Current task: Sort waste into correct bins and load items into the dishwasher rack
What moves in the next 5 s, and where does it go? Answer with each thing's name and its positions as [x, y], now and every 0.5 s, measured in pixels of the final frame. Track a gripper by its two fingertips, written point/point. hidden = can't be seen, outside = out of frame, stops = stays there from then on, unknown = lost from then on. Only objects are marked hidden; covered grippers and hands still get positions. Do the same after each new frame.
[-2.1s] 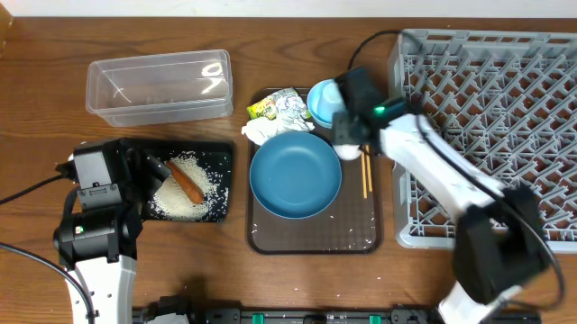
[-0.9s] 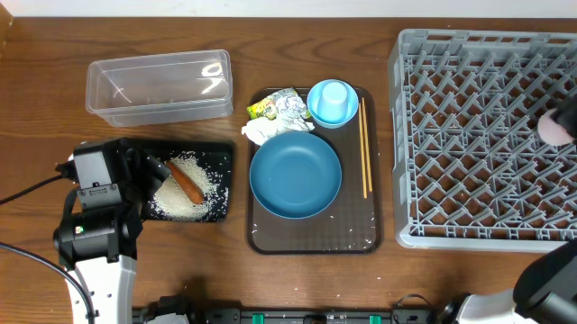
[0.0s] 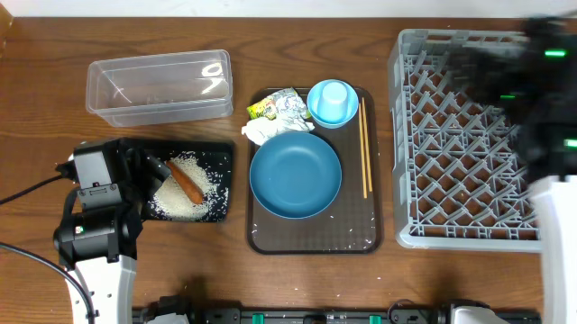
light blue cup: [334, 99] [334, 99] [334, 99] [334, 99] [338, 87] [455, 62] [520, 72] [500, 107] hidden [492, 121] [492, 121]
robot's right gripper: [438, 53]/[486, 61] [326, 76]/[369, 72] [315, 98]/[354, 94] [319, 99]/[352, 96] [319, 99]/[344, 96] [463, 26]/[496, 36] [512, 82]/[541, 98] [502, 82]/[540, 103] [385, 47]/[430, 46] [309, 127]/[341, 124] [319, 161]/[343, 160]

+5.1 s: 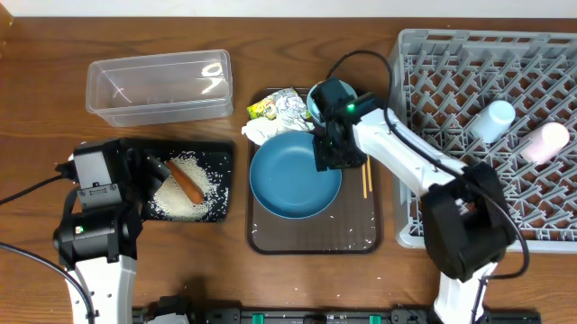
dark blue plate: [296, 175] [370, 124] [443, 74] [506, 41] [538, 46] [544, 59] [544, 59] [543, 56] [545, 57] [546, 60] [545, 65]
robot's right gripper: [320, 165]/[340, 164] [331, 170]/[331, 170] [433, 95]/[433, 95] outside outside outside outside outside outside outside outside

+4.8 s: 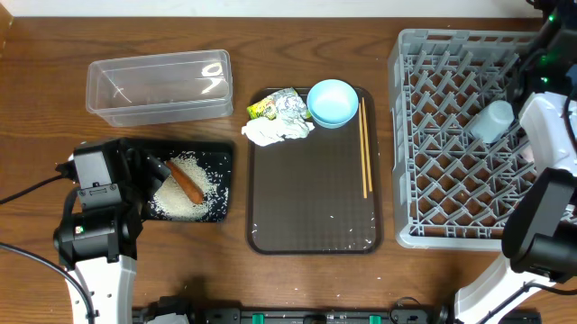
dark blue plate: [545, 63] [545, 69] hidden hidden [551, 85] [552, 87] [554, 88] [554, 88] [554, 88] [553, 88] [549, 76]
robot's right gripper: outside [561, 51]/outside [535, 63]/[565, 64] [521, 71]/[548, 73] [525, 77]/[543, 79] [541, 85]/[541, 85] [535, 80]/[535, 80] [535, 26]/[536, 27] [514, 68]/[549, 73] [519, 93]/[533, 94] [529, 61]/[530, 61]

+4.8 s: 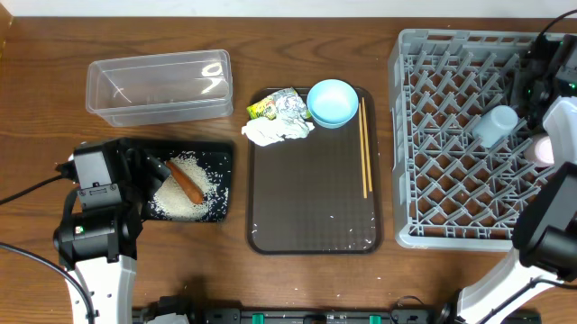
dark blue plate: [552, 86] [542, 56] [530, 48] [518, 44] [515, 30] [519, 39] [529, 48] [543, 78] [543, 91] stops
robot's right gripper: [531, 81]/[531, 81] [514, 27]/[515, 27] [496, 13]/[497, 13] [515, 17]/[515, 17] [521, 3]/[521, 3] [523, 15]/[523, 15] [540, 18]/[540, 20] [572, 60]/outside outside outside [366, 37]/[404, 39]

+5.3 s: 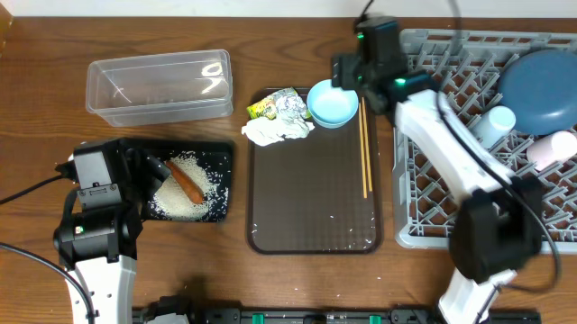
light blue bowl: [332, 103] [332, 103] [332, 103] [333, 110] [335, 117] [351, 115] [393, 93] [452, 148] [463, 166] [482, 162] [484, 151]
robot's right gripper: [331, 67]/[368, 64] [300, 106]/[331, 94] [314, 122]/[334, 114] [321, 126]/[334, 120] [323, 132]/[327, 130] [324, 127]/[324, 127] [369, 97]/[369, 97] [438, 137]/[438, 137] [465, 153]/[465, 153] [486, 151]/[486, 151] [490, 141]/[490, 141]

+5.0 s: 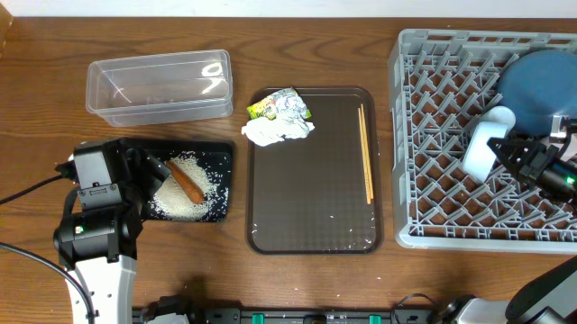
light blue bowl: [484, 151] [476, 149] [478, 148] [481, 146] [488, 152] [492, 161] [493, 171] stops
robot's right gripper: [490, 141]/[490, 141] [482, 139]/[482, 139] [480, 137]/[480, 137] [485, 140]/[485, 140] [495, 153]/[495, 155] [510, 159]/[521, 179] [464, 167]/[492, 185] [385, 183]/[421, 185] [336, 153]/[382, 154] [316, 151]/[357, 150] [330, 150]/[366, 151]

